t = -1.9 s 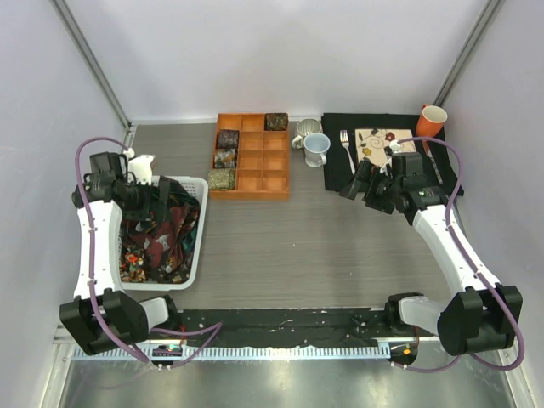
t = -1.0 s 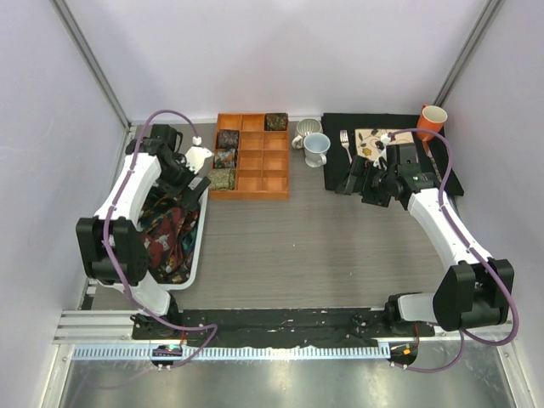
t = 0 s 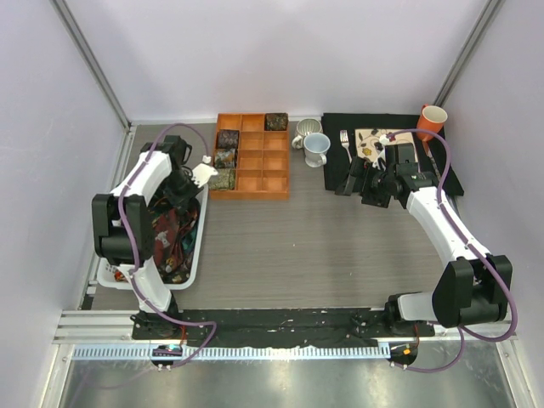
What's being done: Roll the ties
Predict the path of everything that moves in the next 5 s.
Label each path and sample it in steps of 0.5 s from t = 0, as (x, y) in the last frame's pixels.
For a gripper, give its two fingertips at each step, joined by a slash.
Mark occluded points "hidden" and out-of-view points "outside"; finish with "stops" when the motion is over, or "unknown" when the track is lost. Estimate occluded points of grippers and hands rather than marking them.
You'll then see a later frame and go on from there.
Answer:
dark red patterned tie: (165, 232) (166, 218) (197, 190) (285, 152) (309, 224) (262, 221) (247, 214) (282, 241) (298, 252) stops
dark green tie: (176, 219) (176, 219) (175, 219) (171, 217) (167, 215) stops
robot's left gripper: (183, 212)/(183, 213) (177, 186)/(178, 187) (212, 157)/(212, 158) (288, 101)/(288, 102) (283, 176)/(284, 177) (227, 175)/(227, 175) (247, 177)/(247, 178) (328, 216)/(331, 244) (239, 197)/(252, 212) (245, 226)/(248, 228) (240, 239)/(240, 239)
robot's right gripper: (337, 192)/(361, 201) (336, 193)/(360, 202) (336, 188)/(359, 198) (339, 179)/(362, 190) (349, 179)/(374, 190) (350, 181)/(376, 192) (359, 174)/(384, 187) (378, 177)/(402, 192) (323, 205)/(343, 206) (276, 246)/(285, 243) (297, 251)/(304, 248)

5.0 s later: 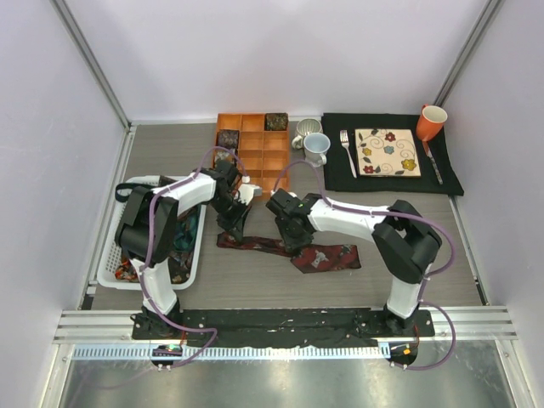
dark red patterned tie: (301, 253) (303, 253) (303, 253) (307, 251) (325, 245) (330, 245) (330, 245) (330, 246) (330, 246) (338, 244) (347, 243)
white plastic basket: (153, 233) (153, 233) (153, 233) (153, 233) (153, 233) (153, 233) (153, 233) (153, 233) (149, 233) (143, 234) (139, 235)
dark green tie: (166, 214) (166, 214) (166, 214) (166, 214) (166, 214) (166, 214) (166, 214) (166, 214) (163, 215) (157, 215) (151, 215)
robot's left gripper: (240, 239)/(241, 239) (239, 239)/(240, 239) (240, 239)/(240, 239) (237, 238)/(237, 238) (236, 237)/(236, 237) (236, 237)/(236, 237) (236, 237)/(236, 237) (235, 237)/(238, 237) (226, 220)/(240, 227) (214, 228)/(235, 237) (228, 225)/(238, 243)
robot's right gripper: (291, 249)/(298, 247) (352, 234)/(363, 233) (294, 259)/(312, 253) (316, 256)/(316, 256) (376, 220)/(390, 221) (313, 225)/(315, 225) (330, 237)/(332, 237) (361, 227)/(369, 228) (353, 247)/(358, 248) (370, 249)/(375, 250) (379, 247)/(385, 247)

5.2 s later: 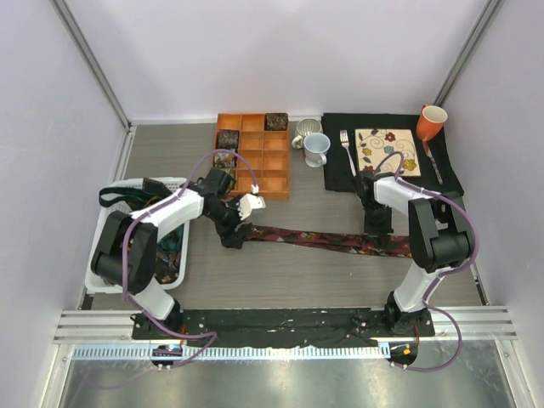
dark red patterned tie: (347, 243) (348, 242) (347, 247) (347, 247) (347, 247) (345, 246) (335, 241) (323, 236) (327, 233) (327, 233) (334, 235)
robot's left gripper: (236, 228)/(242, 247) (241, 229)/(242, 230) (259, 230)/(257, 254) (249, 251)/(244, 275) (286, 280)/(275, 293) (263, 288)/(263, 289) (224, 261)/(224, 261) (219, 222)/(225, 238) (242, 213)/(246, 242) (263, 223)/(263, 249) (268, 238)/(267, 243)
robot's right gripper: (380, 247)/(385, 247) (380, 246)/(384, 246) (380, 246)/(384, 246) (380, 246)/(384, 246) (380, 246)/(384, 246) (384, 244)/(387, 244) (389, 237)/(392, 237) (385, 234)/(389, 232) (381, 213)/(392, 210) (366, 207)/(378, 207) (370, 207)/(381, 207)

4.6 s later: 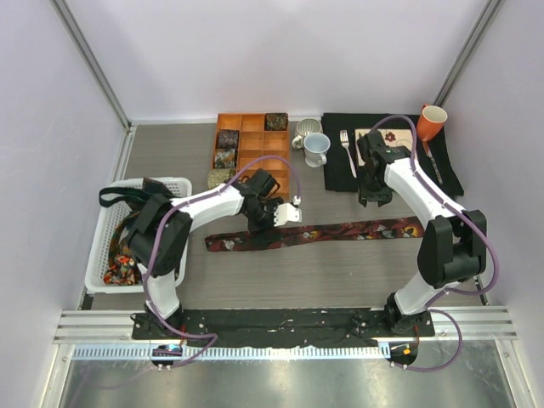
dark red patterned tie: (327, 233) (335, 235) (338, 236) (340, 235) stops
robot's left gripper: (266, 224)/(266, 246) (266, 242)/(266, 245) (273, 222)/(274, 247) (278, 234)/(278, 251) (288, 239)/(288, 246) (285, 217)/(287, 243) (247, 192)/(259, 222) (237, 230)/(240, 258) (273, 230)/(273, 256) (278, 241)/(278, 248) (251, 220)/(252, 244)
robot's right gripper: (367, 205)/(379, 205) (369, 208)/(380, 208) (363, 203)/(373, 203) (365, 151)/(386, 155) (350, 183)/(368, 186) (344, 191)/(361, 194) (315, 209)/(328, 209) (290, 232)/(299, 231) (308, 212)/(317, 213) (316, 205)/(325, 206) (308, 208)/(314, 210)

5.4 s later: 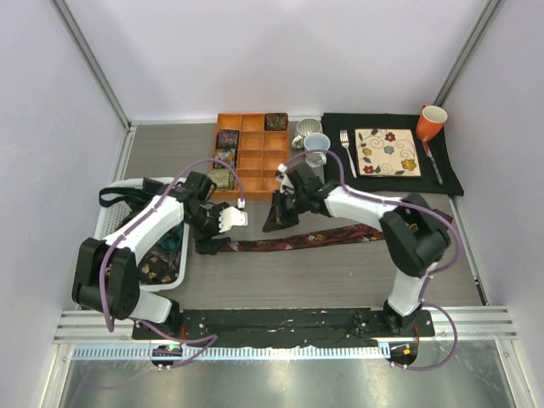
robot's left gripper: (216, 231)/(216, 254) (214, 238)/(214, 255) (225, 236)/(225, 244) (247, 237)/(247, 244) (253, 233)/(254, 241) (252, 236)/(253, 243) (245, 237)/(248, 257) (247, 240)/(249, 250) (231, 233)/(233, 251) (235, 242)/(236, 251) (252, 239)/(253, 246)
robot's right gripper: (265, 229)/(265, 229) (257, 245)/(257, 245) (256, 244)/(256, 244) (258, 232)/(262, 233) (256, 231)/(262, 235) (253, 233)/(257, 235) (260, 242)/(260, 242) stops

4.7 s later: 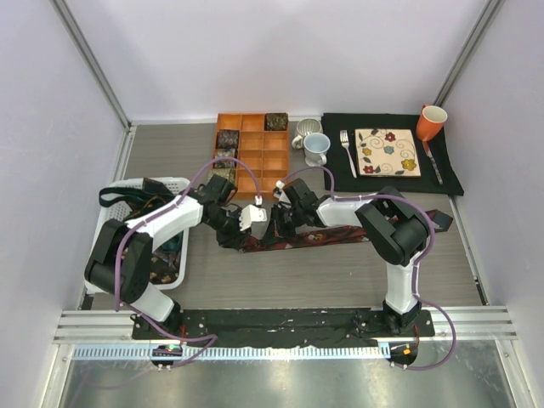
robot's left gripper: (240, 242)/(241, 248) (258, 243)/(259, 248) (258, 243)/(258, 248) (258, 244)/(258, 248) (258, 244)/(259, 249) (258, 243)/(259, 250) (249, 236)/(252, 256) (257, 241)/(258, 250) (257, 243)/(258, 248) (255, 240)/(256, 255) (246, 240)/(248, 255)

